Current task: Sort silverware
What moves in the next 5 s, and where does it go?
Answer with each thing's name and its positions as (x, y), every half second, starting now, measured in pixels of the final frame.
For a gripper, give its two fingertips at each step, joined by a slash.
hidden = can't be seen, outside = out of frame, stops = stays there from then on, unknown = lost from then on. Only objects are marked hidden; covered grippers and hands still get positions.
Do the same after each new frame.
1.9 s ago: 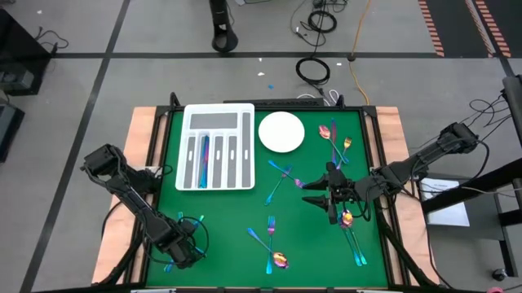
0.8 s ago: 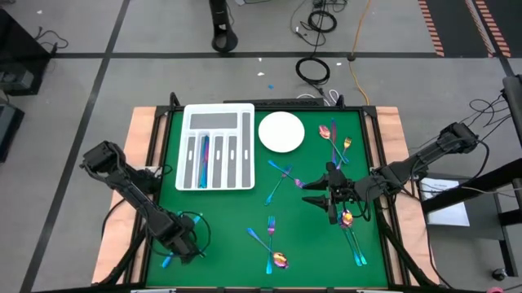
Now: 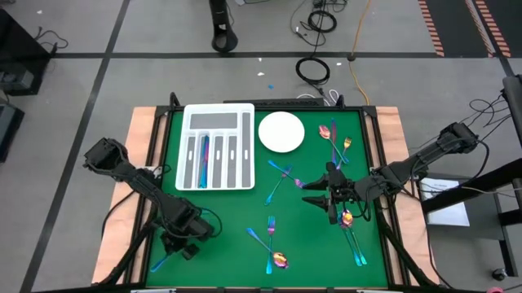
iridescent knife: (177, 248) (181, 247) (199, 236) (205, 210) (205, 173) (203, 155) (202, 154) (202, 158) (202, 161) stops
robot's left gripper: (167, 253)/(169, 255) (176, 249)/(178, 251) (192, 240)/(193, 243) (197, 212)/(199, 213) (203, 179)/(205, 179) (199, 163)/(201, 164) (200, 164)/(202, 164) (200, 166)/(203, 166) (200, 166)/(203, 166) (198, 167)/(207, 169) (204, 166)/(211, 170)

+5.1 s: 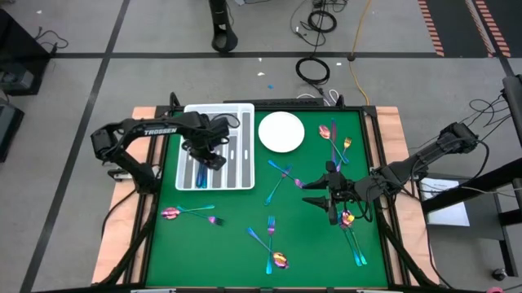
iridescent knife: (334, 142) (334, 142) (334, 142) (334, 142) (334, 142) (334, 142) (334, 142) (334, 142) (334, 143) (332, 148) (329, 156)
robot's left gripper: (203, 164)/(210, 169) (224, 155)/(229, 162) (259, 165)/(261, 175) (267, 165)/(269, 175) (268, 166)/(268, 177) stops
robot's right gripper: (302, 199)/(302, 188) (303, 199)/(304, 189) (317, 177)/(322, 171) (323, 160)/(331, 158) (327, 149)/(335, 147) (325, 155)/(333, 152) (327, 157)/(334, 154) (328, 158)/(336, 155) (329, 161)/(336, 159) (326, 164)/(333, 162) (322, 178)/(329, 176)

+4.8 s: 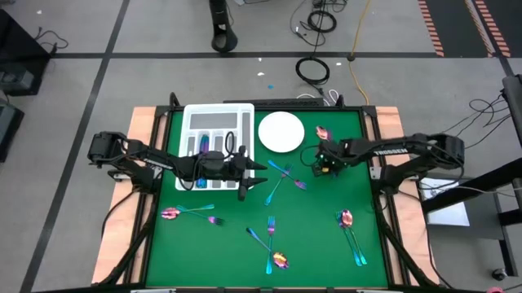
iridescent knife: (330, 153) (327, 161) (326, 163) (326, 163) (326, 163) (326, 163) (326, 163) (326, 163) (324, 168) (321, 182) (320, 194)
robot's right gripper: (323, 172)/(330, 170) (322, 186)/(329, 184) (315, 191)/(322, 188) (317, 180)/(325, 176) (319, 175)/(326, 172) (321, 172)/(325, 170) (325, 171)/(325, 171) (326, 173)/(326, 172) (323, 179)/(323, 179) (318, 199)/(318, 199) (318, 217)/(318, 217)

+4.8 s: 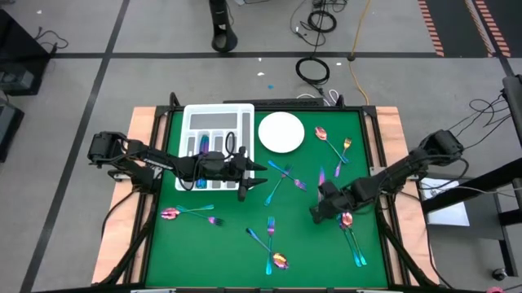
iridescent knife: (320, 193) (320, 196) (321, 199) (321, 199) (320, 200) (313, 209) (312, 211) (312, 211) (311, 211) (302, 215) (300, 217)
robot's left gripper: (267, 170)/(268, 181) (267, 170)/(268, 181) (267, 170)/(268, 181) (267, 170)/(268, 181) (267, 171)/(267, 181) (267, 171)/(267, 181) (267, 171)/(267, 181) (267, 171)/(267, 181) (267, 171)/(267, 181) (267, 171)/(267, 181) (270, 182)/(269, 193)
robot's right gripper: (320, 211)/(320, 211) (315, 213)/(315, 213) (323, 200)/(323, 200) (322, 197)/(322, 197) (319, 201)/(319, 201) (308, 215)/(308, 215) (313, 209)/(313, 209) (314, 212)/(314, 212) (312, 221)/(312, 221) (303, 228)/(303, 228) (294, 229)/(294, 229)

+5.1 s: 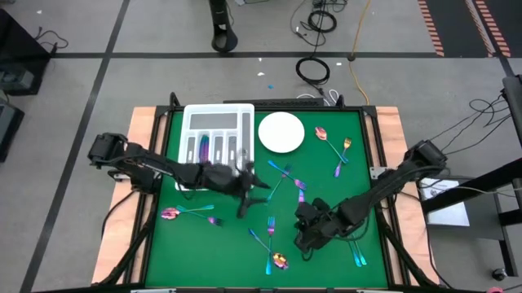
robot's left gripper: (273, 192)/(271, 203) (290, 220)/(284, 230) (304, 221)/(296, 228) (306, 224)/(297, 229) (301, 222)/(292, 227) (295, 220)/(287, 226) (291, 222)/(284, 228) (298, 219)/(290, 225) (296, 218)/(288, 223) stops
robot's right gripper: (295, 226)/(295, 226) (321, 200)/(321, 200) (322, 202)/(322, 202) (336, 197)/(336, 197) stops

